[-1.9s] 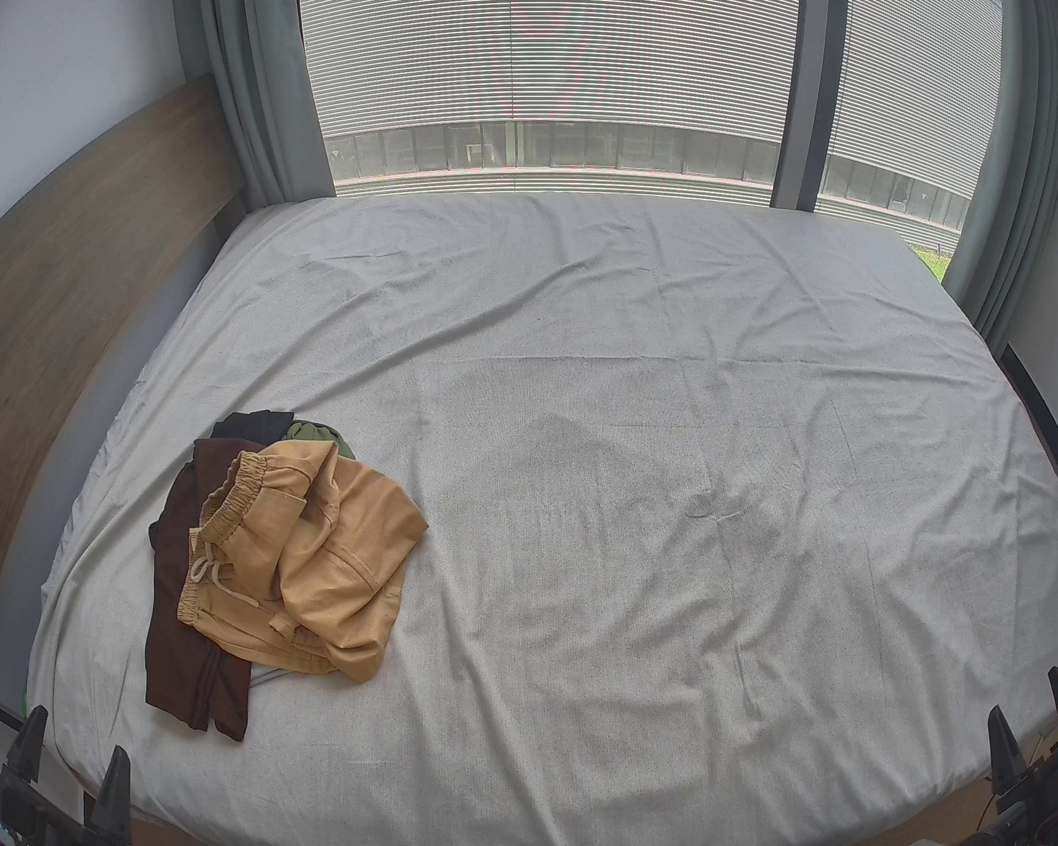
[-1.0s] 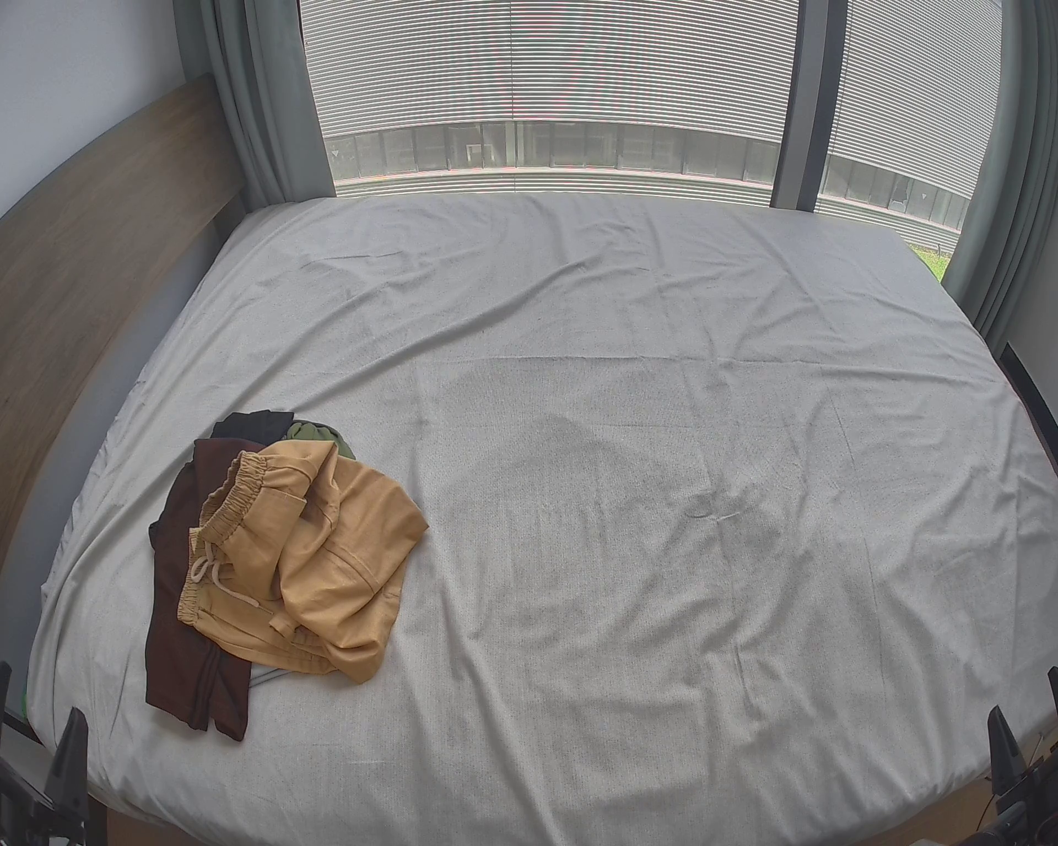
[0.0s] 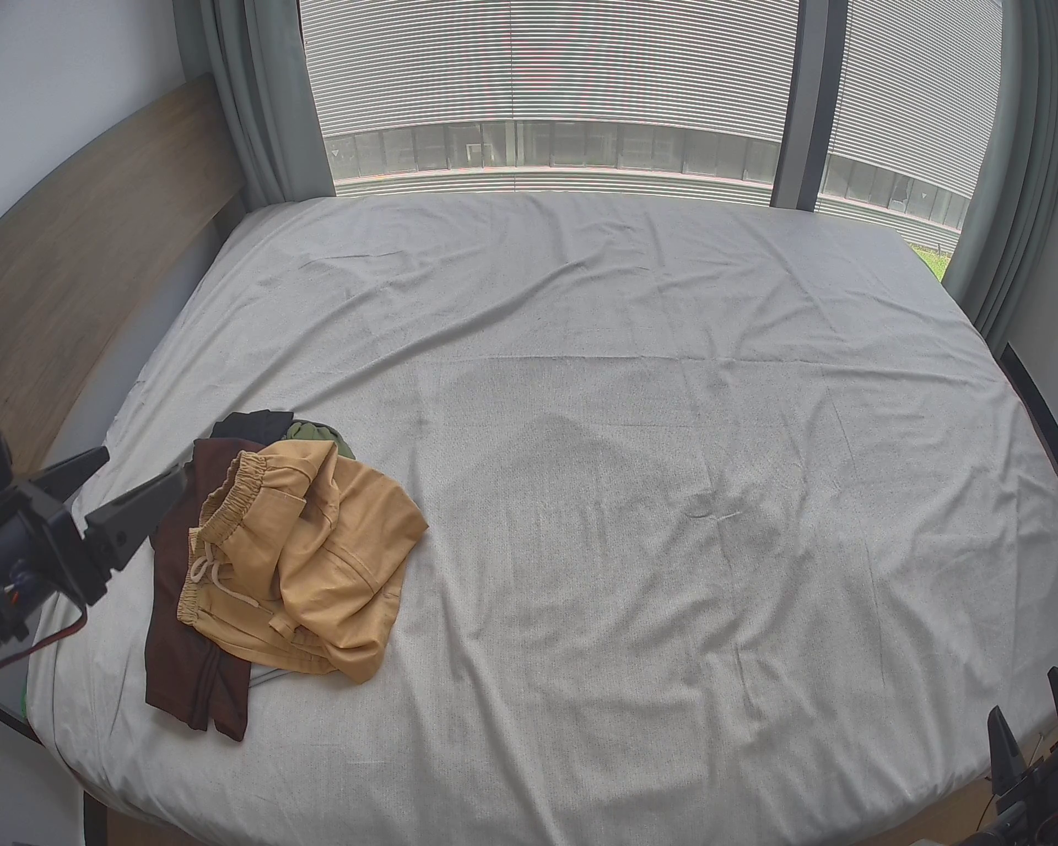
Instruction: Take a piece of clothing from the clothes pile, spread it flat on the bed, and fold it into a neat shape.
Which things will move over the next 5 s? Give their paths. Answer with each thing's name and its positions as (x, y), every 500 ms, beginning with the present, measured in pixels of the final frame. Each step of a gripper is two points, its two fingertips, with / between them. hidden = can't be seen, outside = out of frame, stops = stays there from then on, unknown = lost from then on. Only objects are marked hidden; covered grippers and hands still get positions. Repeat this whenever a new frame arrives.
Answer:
tan drawstring shorts: (304, 559) (304, 559) (304, 559) (304, 559) (304, 559) (304, 559) (304, 559) (306, 560) (310, 553) (315, 543) (321, 534)
robot's left gripper: (103, 450)/(174, 472) (150, 432)/(223, 434) (185, 446)/(255, 443) (193, 466)/(259, 458) (223, 472)/(283, 458) (244, 480)/(302, 466) (257, 484)/(315, 471) (286, 479)/(290, 479) (296, 446)/(299, 445) (306, 409)/(309, 408) (335, 380)/(338, 379)

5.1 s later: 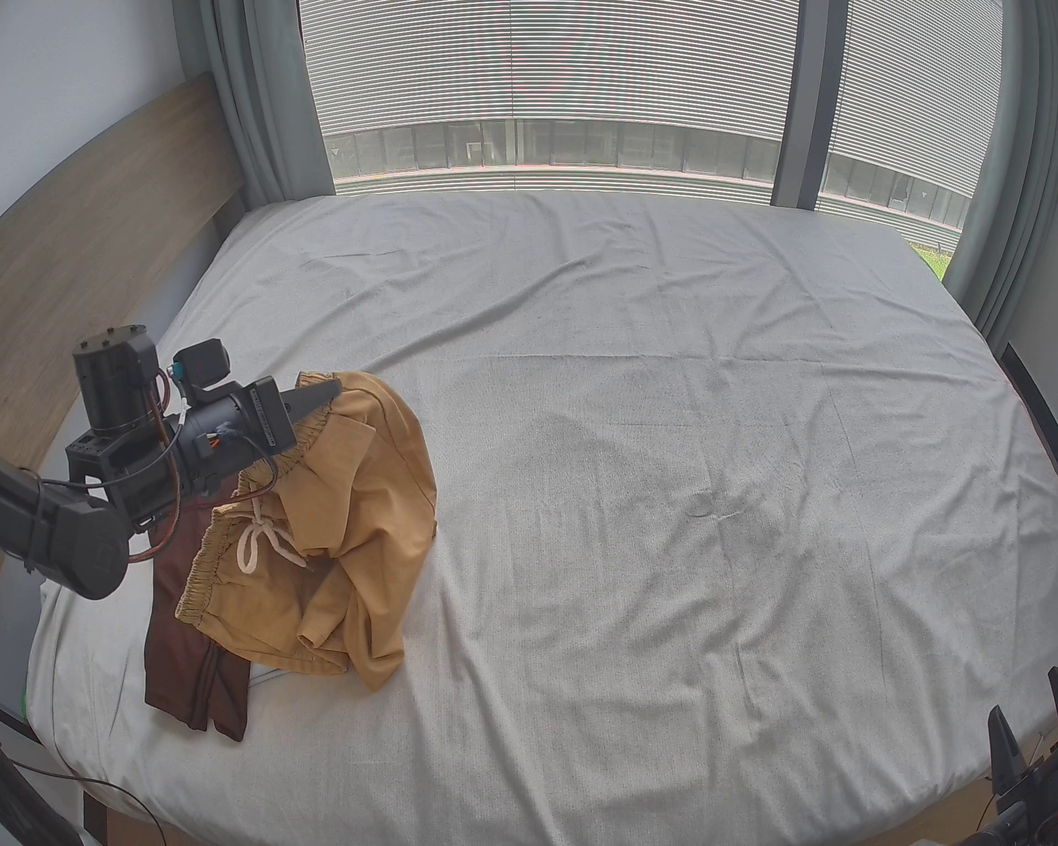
tan drawstring shorts: (322, 535) (356, 530) (400, 503) (451, 481) (502, 460) (547, 439) (572, 416) (590, 399) (555, 443) stops
robot's left gripper: (334, 384)/(337, 383) (362, 379)/(365, 379) (414, 311)/(417, 309) (469, 274)/(472, 271) (523, 230)/(526, 227) (553, 177)/(556, 173) (570, 126)/(573, 122) (564, 120)/(567, 115) (541, 218)/(544, 215) (542, 231)/(545, 228) (537, 230)/(540, 227)
robot's right gripper: (1000, 703)/(1054, 666) (1000, 703)/(1054, 667) (1000, 703)/(1054, 667) (1000, 703)/(1054, 667) (1000, 703)/(1054, 667) (1000, 703)/(1054, 667) (1000, 703)/(1054, 667) (1000, 703)/(1054, 667) (1000, 703)/(1054, 667) (999, 703)/(1054, 667) outside

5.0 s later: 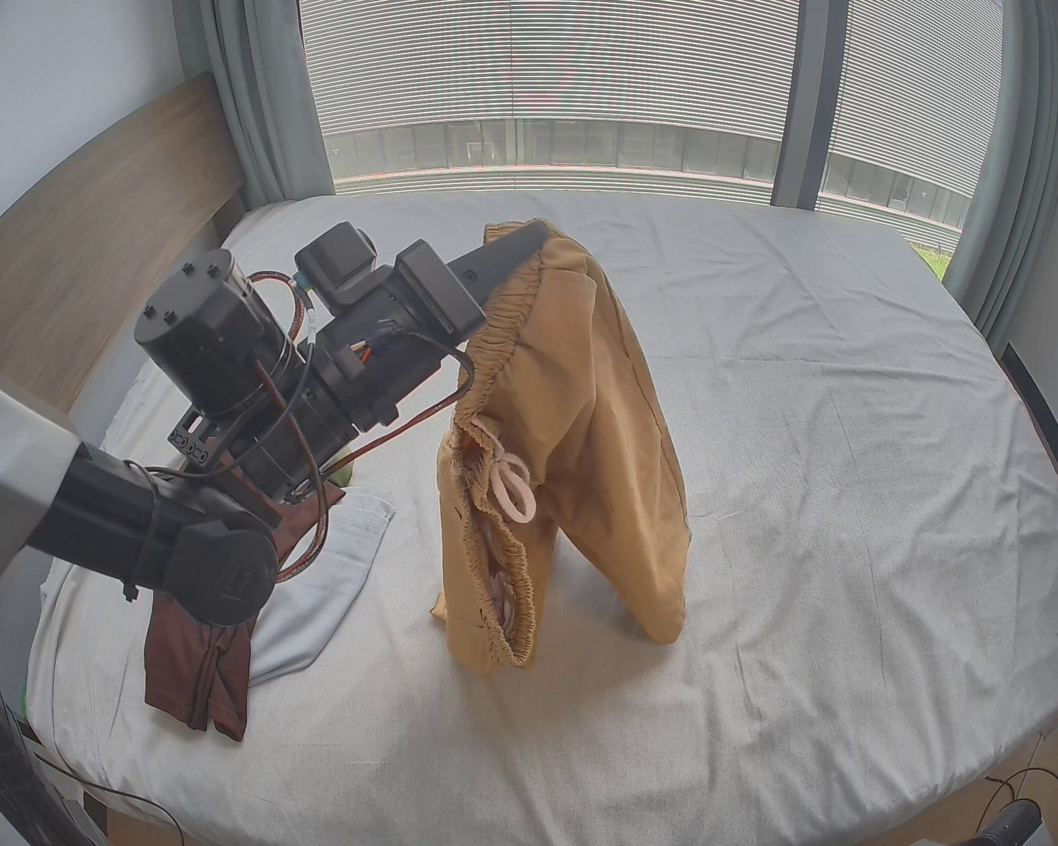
tan drawstring shorts: (560, 448) (554, 450) (546, 454) (530, 459) (522, 458) (517, 460) (508, 465) (503, 469) (501, 472) (498, 475) (495, 488)
robot's left gripper: (537, 230)/(540, 227) (525, 230)/(528, 227) (507, 241)/(510, 238) (477, 249)/(480, 246) (462, 247)/(464, 244) (460, 249)/(463, 246) (450, 262)/(453, 260) (451, 260)/(454, 258) (457, 260)/(460, 257) (454, 263)/(457, 261) (436, 290)/(439, 287)
robot's right gripper: outside (979, 435)/(996, 438) (787, 430)/(836, 438) (729, 527)/(779, 536) (692, 552)/(737, 569) (667, 550)/(710, 569) (645, 535)/(687, 555) (623, 535)/(663, 554) (612, 537)/(650, 554) (630, 547)/(632, 548) (670, 546)/(671, 547)

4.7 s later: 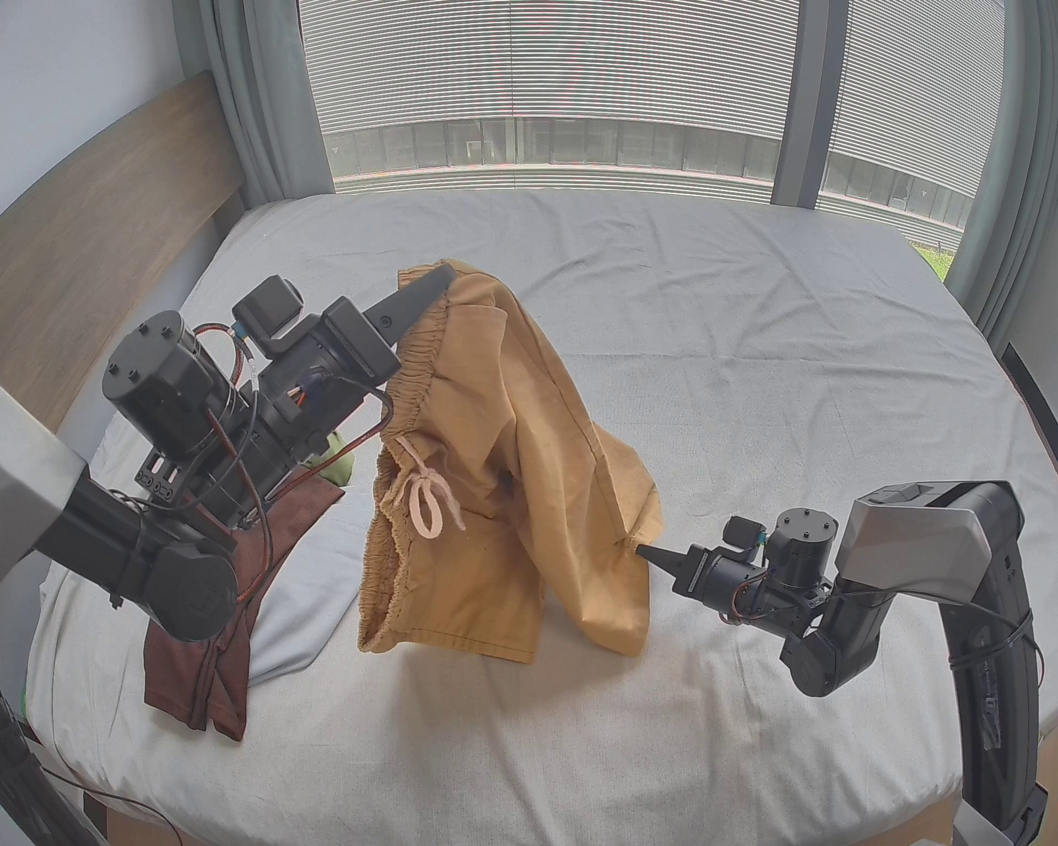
tan drawstring shorts: (498, 476) (493, 496) (489, 516) (488, 525) (489, 525) (489, 522) (494, 510) (510, 495) (524, 482) (529, 472) (529, 466)
robot's left gripper: (443, 271)/(446, 269) (426, 309)/(428, 307) (421, 343)/(423, 342) (422, 350)/(424, 349) (423, 350)/(426, 349) (422, 349)/(425, 348) (419, 338)/(422, 336) (408, 310)/(410, 308) (404, 325)/(407, 323) (383, 334)/(385, 332) (387, 332)/(390, 330)
robot's right gripper: (641, 544)/(642, 545) (704, 548)/(705, 549) (695, 588)/(697, 589) (645, 582)/(676, 591) (621, 582)/(652, 589) (639, 580)/(641, 581) (681, 520)/(682, 520) (736, 447)/(737, 448) (757, 387)/(758, 388) (761, 319)/(762, 321) (752, 305)/(754, 307)

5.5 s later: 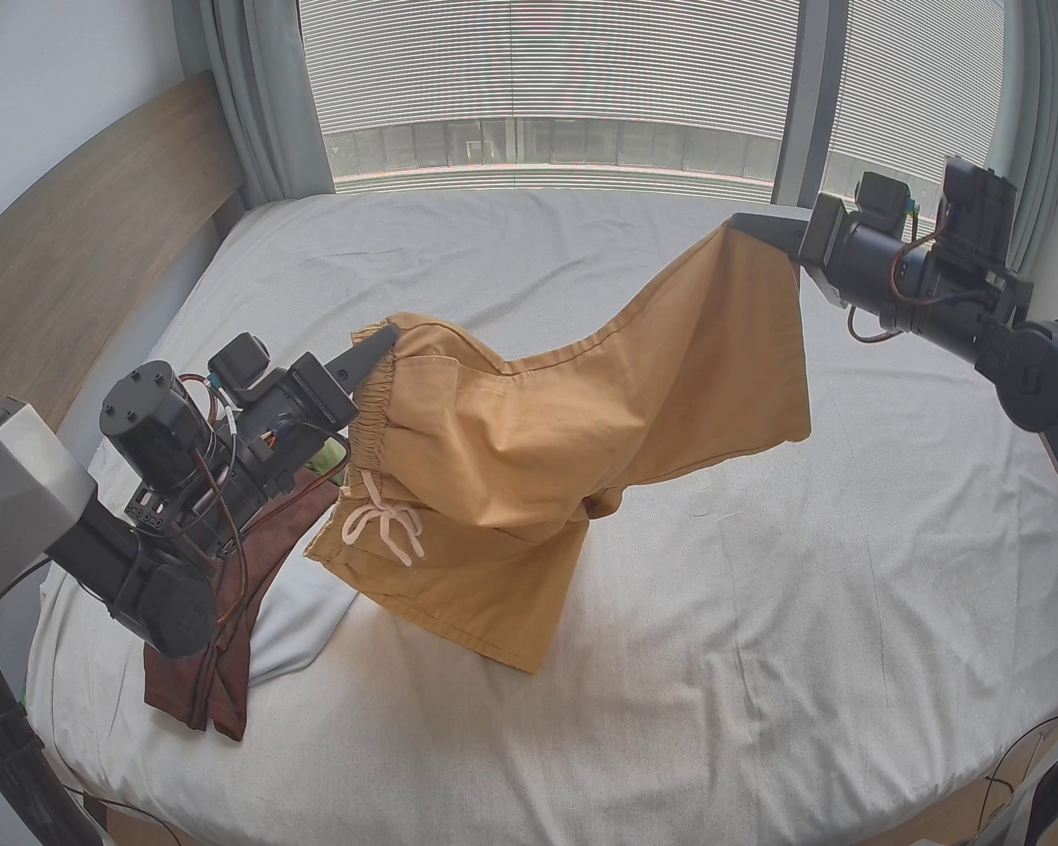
tan drawstring shorts: (552, 436) (595, 392) (579, 426) (546, 466) (528, 475) (521, 477) (521, 473) (521, 469) (531, 460) (537, 454) (537, 451)
robot's left gripper: (391, 331)/(393, 329) (391, 343)/(394, 341) (364, 347)/(366, 345) (341, 355)/(343, 354) (323, 360)/(326, 358) (325, 369)/(328, 368) (318, 385)/(321, 383) (313, 372)/(316, 370) (336, 359)/(339, 357) (351, 346)/(354, 344) (361, 339)/(364, 337)
robot's right gripper: (735, 214)/(738, 216) (725, 108)/(727, 112) (710, 211)/(712, 213) (737, 311)/(739, 313) (725, 349)/(728, 350) (720, 352)/(722, 353) (715, 330)/(717, 331) (712, 334)/(714, 335) (709, 309)/(711, 310) (704, 299)/(706, 300) (696, 298)/(698, 299)

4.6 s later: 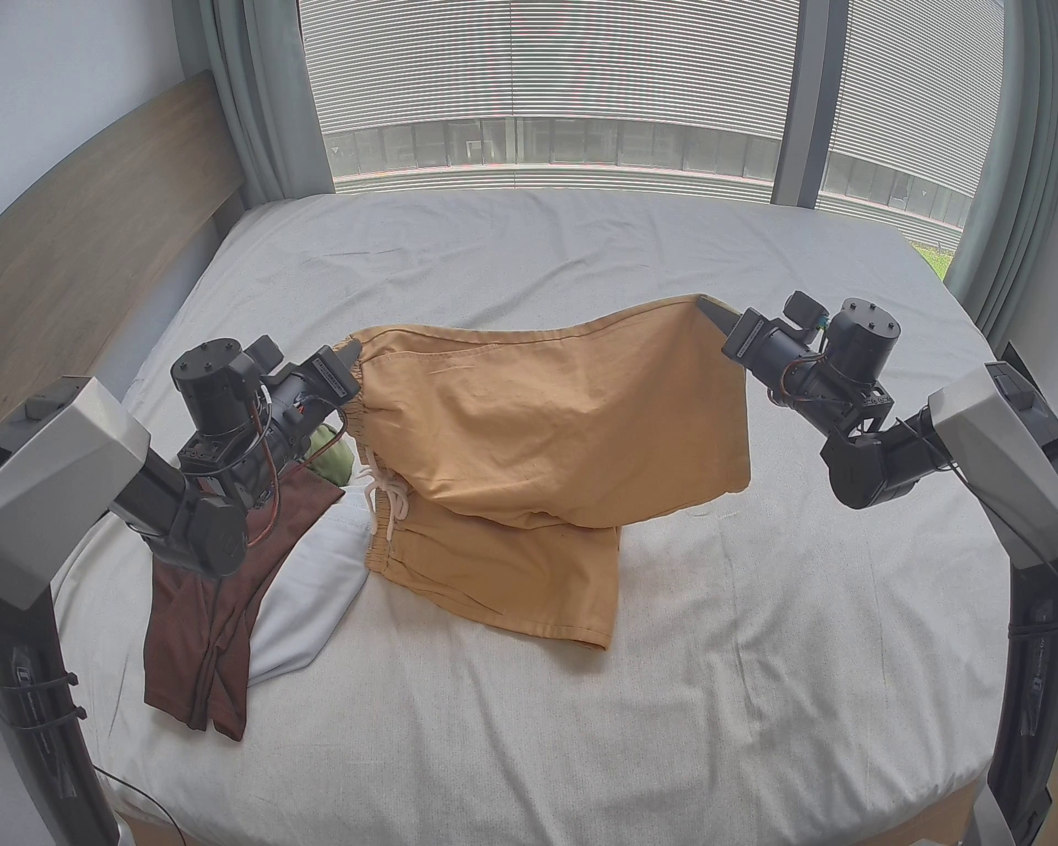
tan drawstring shorts: (537, 453) (537, 451) (529, 470) (521, 489) (522, 499) stops
robot's left gripper: (354, 346)/(357, 344) (363, 337)/(365, 335) (373, 341)/(375, 339) (348, 358)/(390, 320) (342, 373)/(385, 334) (312, 415)/(360, 380) (315, 473)/(365, 443) (335, 524)/(388, 503) (340, 549)/(393, 530) stops
robot's right gripper: (703, 298)/(705, 299) (696, 296)/(698, 298) (694, 303)/(696, 304) (686, 289)/(720, 308) (684, 324)/(723, 343) (680, 405)/(723, 418) (654, 478)/(701, 480) (621, 539)/(669, 536) (603, 562)/(652, 557) (587, 582)/(637, 575) (604, 592)/(607, 591)

